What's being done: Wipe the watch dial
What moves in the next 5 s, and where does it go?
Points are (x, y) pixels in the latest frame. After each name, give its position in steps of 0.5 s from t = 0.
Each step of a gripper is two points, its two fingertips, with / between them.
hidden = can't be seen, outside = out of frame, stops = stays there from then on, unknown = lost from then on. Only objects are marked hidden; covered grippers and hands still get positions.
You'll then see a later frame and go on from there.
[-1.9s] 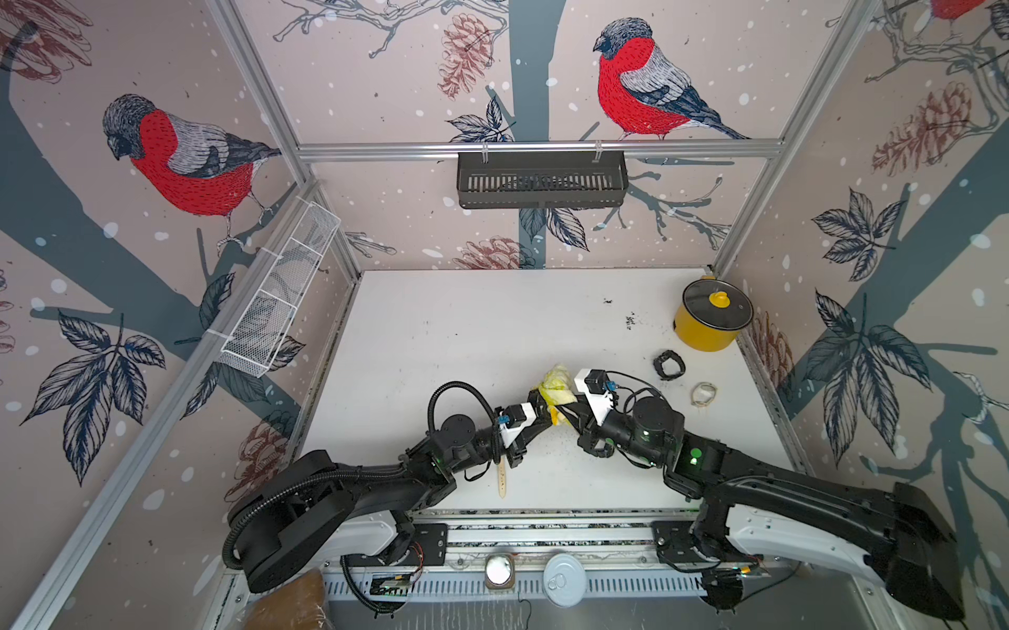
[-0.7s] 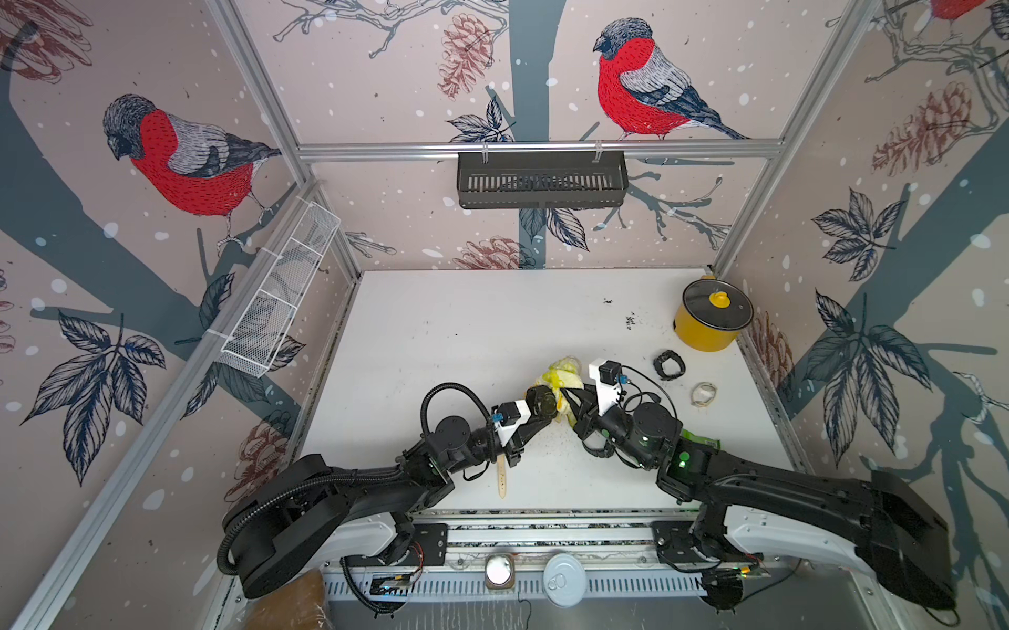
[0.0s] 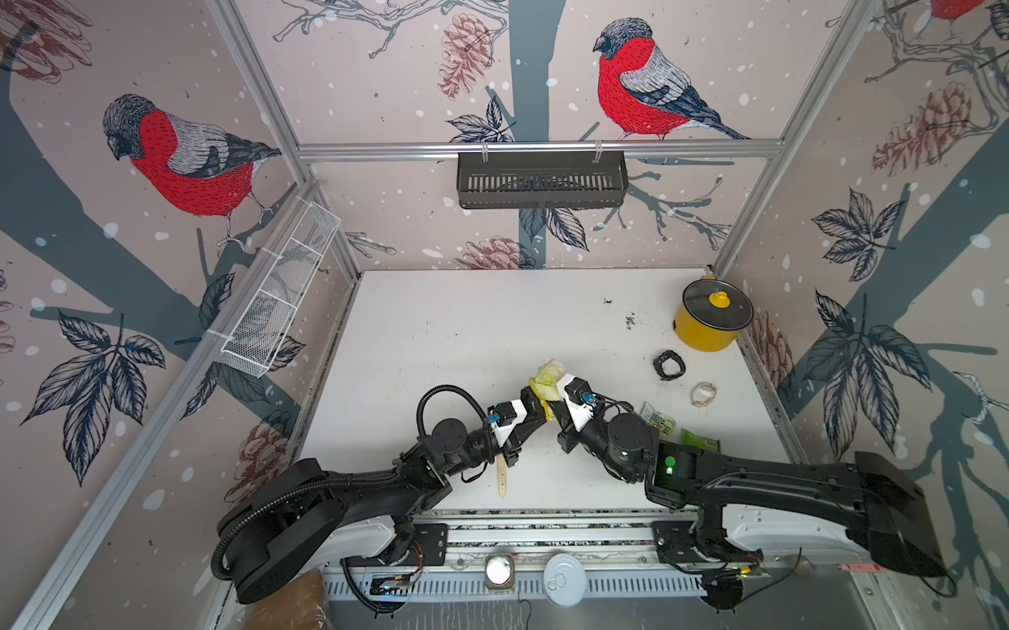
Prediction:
robot's right gripper: (543, 395)/(545, 392) (545, 400)/(547, 398) (554, 379)/(556, 377) (537, 390)/(540, 387) (551, 394)/(554, 392) (554, 369)/(556, 367) (548, 389)/(550, 387) (550, 386)/(552, 384) (540, 380)/(542, 378) (539, 397)/(541, 395) (561, 371)/(564, 369)

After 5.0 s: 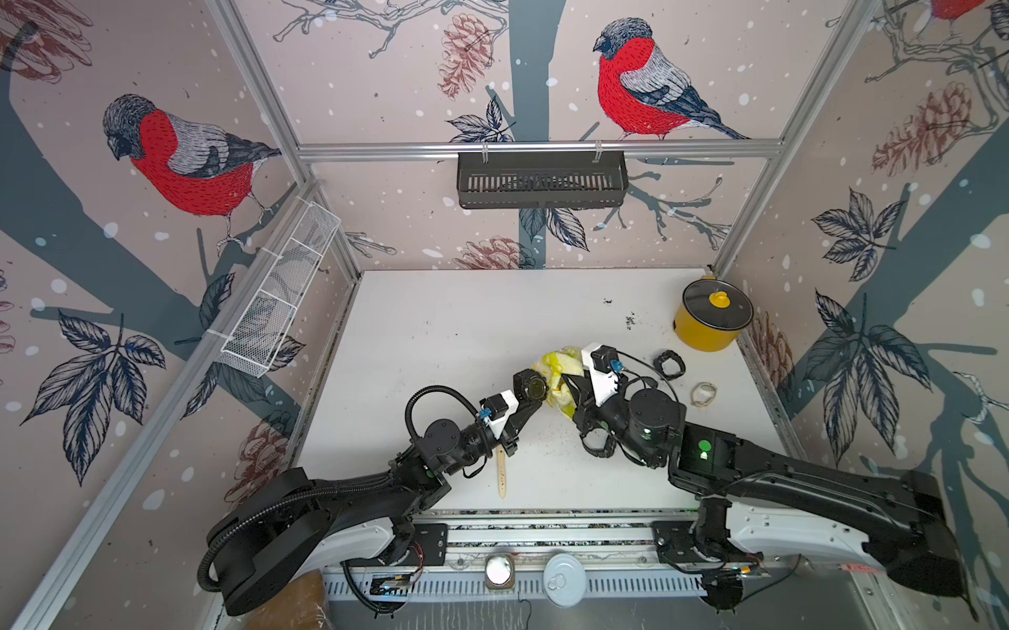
yellow cloth: (560, 376) (536, 372) (544, 381) (578, 386) (593, 401) (580, 407) (555, 405) stops
black watch: (530, 386) (523, 387) (527, 387) (533, 401) (540, 421) (536, 412) (519, 380) (527, 380) (553, 411) (567, 441) (573, 450)
robot's left gripper: (539, 399)/(540, 402) (539, 398)/(541, 401) (539, 398)/(541, 401) (538, 405)/(540, 408) (546, 440)/(547, 444) (547, 424)/(548, 428) (529, 391)/(531, 394) (535, 392)/(537, 395) (557, 427)/(558, 431) (567, 459)/(567, 464) (572, 470)/(571, 474)
robot's right gripper: (561, 371)/(564, 369) (536, 381)/(538, 379) (544, 392)/(546, 390) (580, 385)/(583, 384) (601, 401)/(604, 398) (594, 386)/(597, 384) (553, 391)/(555, 389) (570, 378)/(587, 367) (594, 407)/(606, 379) (574, 432)/(583, 405) (568, 434)/(570, 423)

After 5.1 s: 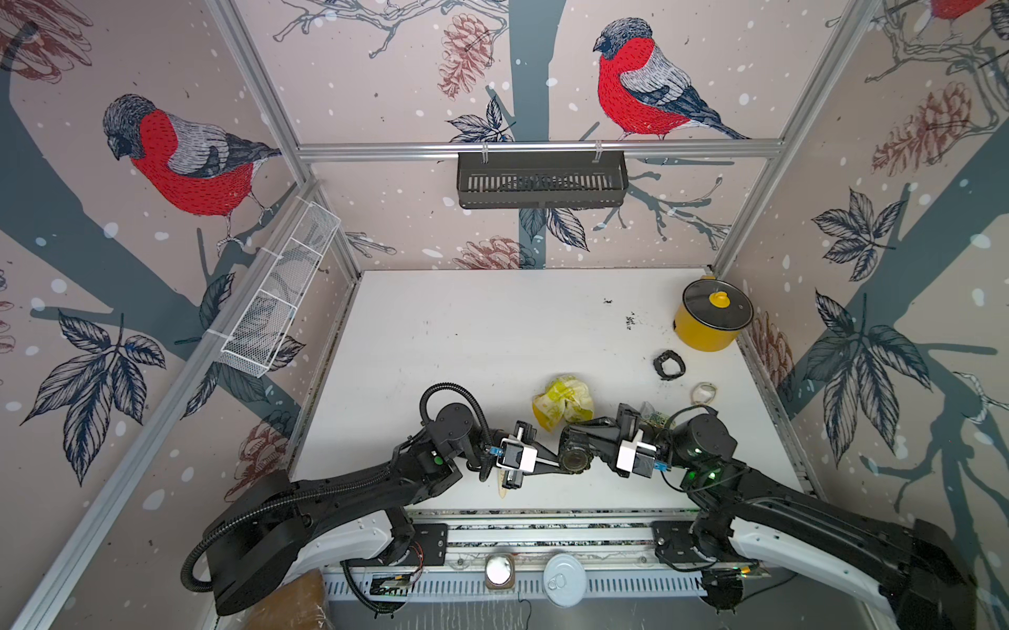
black watch: (574, 450) (596, 383) (631, 339) (631, 346) (631, 346) (631, 346) (631, 346) (631, 346) (631, 346) hidden (631, 346)
black watch: (599, 439) (599, 439) (599, 439) (599, 439) (599, 439) (599, 439) (599, 439) (599, 439) (597, 433) (563, 424) (532, 412)
robot's left gripper: (573, 468)/(573, 472) (569, 432)/(571, 459) (549, 410)/(558, 432) (544, 408)/(554, 429) (569, 427)/(574, 455) (598, 442)/(599, 467) (599, 444)/(600, 467) (601, 451)/(601, 462) (601, 452)/(602, 455) (569, 449)/(569, 453) (543, 421)/(544, 424)
robot's right gripper: (567, 429)/(568, 427) (596, 367)/(598, 364) (638, 330)/(641, 329) (640, 349)/(644, 348) (638, 341)/(653, 338) (653, 323)/(675, 321) (659, 323)/(683, 321) (657, 321)/(681, 318) (658, 323)/(682, 320) (596, 352)/(617, 344) (552, 394)/(586, 385)

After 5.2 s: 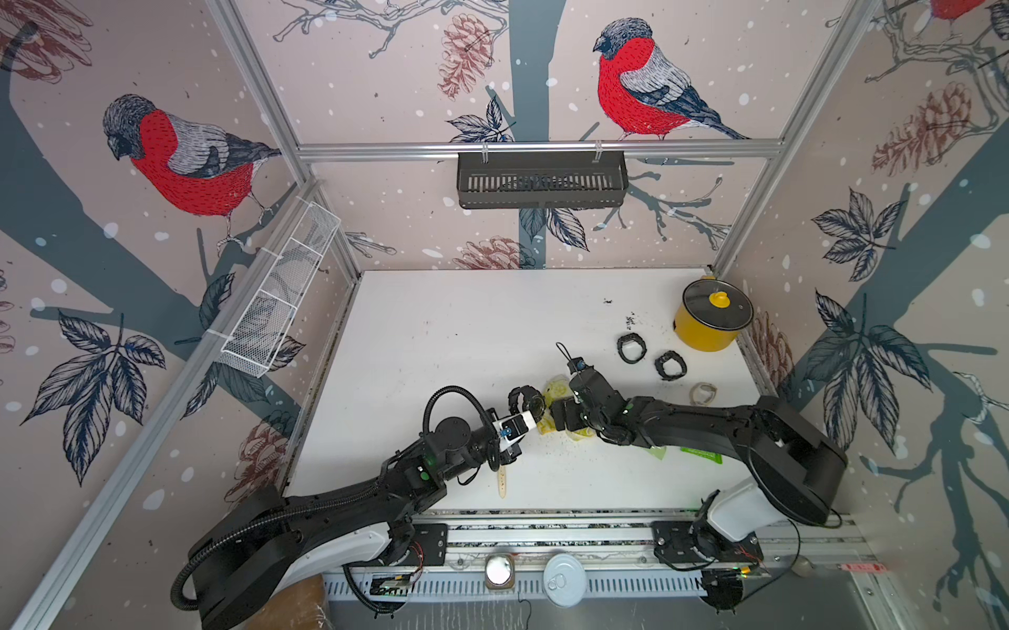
yellow cloth: (563, 408) (560, 404) (552, 397) (545, 386) (541, 391) (541, 393) (545, 378) (550, 370) (552, 375) (551, 380) (551, 385)
robot's left gripper: (538, 414)/(540, 417) (535, 417)/(537, 420) (545, 414)/(546, 417) (547, 416)/(548, 419) (549, 415)/(551, 418) (546, 411)/(548, 415) (546, 408)/(547, 411) (550, 409)/(551, 413) stops
robot's right gripper: (551, 409)/(582, 401) (577, 389)/(580, 388) (557, 405)/(561, 402) (556, 391)/(559, 387) (542, 401)/(545, 397) (540, 403)/(542, 399) (549, 396)/(551, 392) (542, 381)/(545, 378) (554, 383)/(557, 380) (558, 378)/(560, 374) (548, 399)/(550, 396)

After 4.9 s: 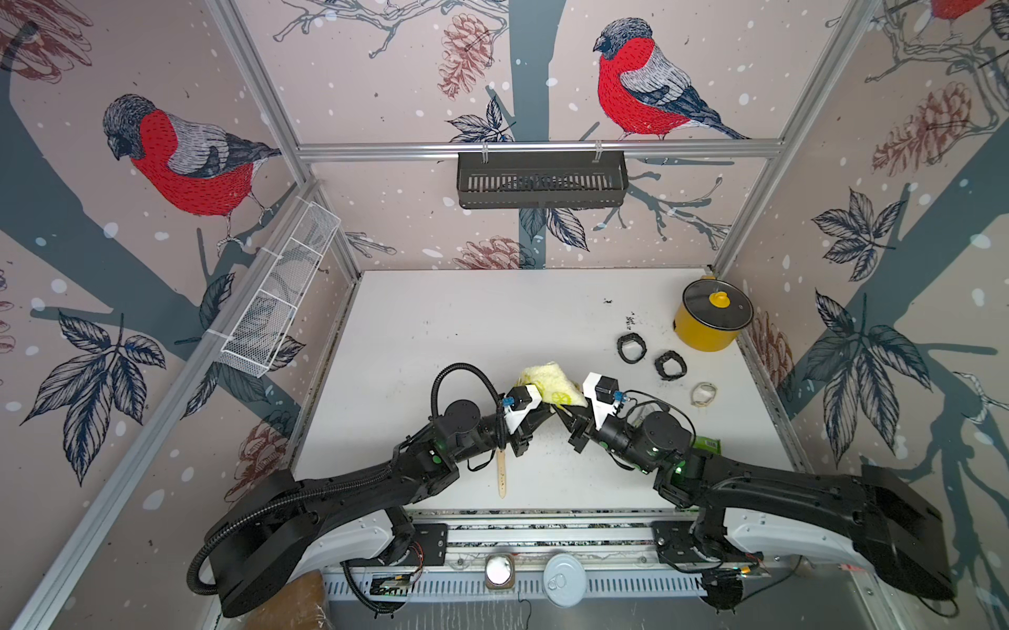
yellow cloth: (550, 384) (557, 389) (567, 384) (578, 379) (581, 384) (564, 409) stops
black watch: (534, 400) (536, 400) (536, 405) (536, 409) (536, 416) (538, 426) (547, 441) (557, 464) (558, 469) (571, 431) (576, 404)
robot's left gripper: (555, 405)/(557, 408) (552, 404)/(554, 407) (548, 398)/(550, 401) (551, 410)/(552, 414) (547, 430)/(548, 434) (548, 442)/(549, 446) (556, 454)/(556, 458) (563, 482)/(563, 486) (565, 487)/(564, 491) (568, 453)/(566, 482) (520, 403)/(536, 429)
robot's right gripper: (545, 395)/(548, 392) (553, 401)/(555, 397) (538, 389)/(541, 386) (558, 385)/(560, 382) (584, 385)/(587, 384) (563, 412)/(577, 403) (574, 409)/(591, 379) (562, 467)/(568, 430) (554, 459)/(557, 443) (566, 408)/(567, 406) (594, 334)/(595, 333)

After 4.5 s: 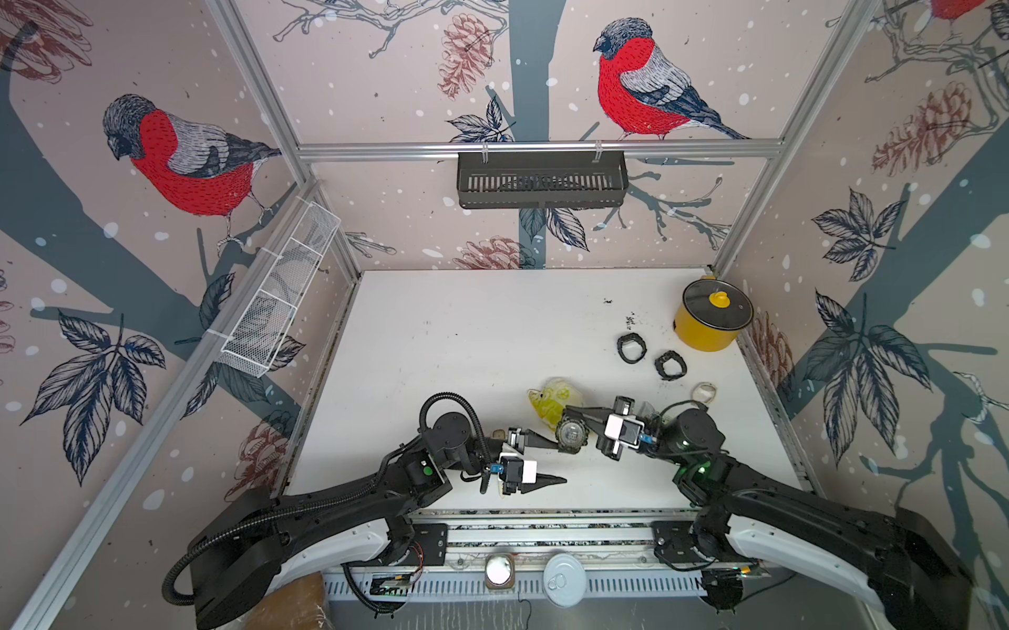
black watch: (571, 432) (576, 404) (582, 377) (588, 350) stops
robot's left gripper: (568, 453)/(566, 482) (520, 403)/(536, 429) (486, 390)/(509, 407) (484, 390)/(507, 406) (467, 385)/(496, 398) (459, 391)/(493, 397) (463, 420)/(491, 418) (469, 434)/(492, 431) (477, 443)/(496, 442) stops
robot's right gripper: (566, 408)/(567, 406) (594, 334)/(595, 333) (591, 344)/(593, 343) (591, 341)/(606, 332) (579, 350)/(611, 326) (551, 368)/(579, 348) (535, 386)/(568, 369) (548, 378)/(582, 361) (552, 377)/(586, 361) stops

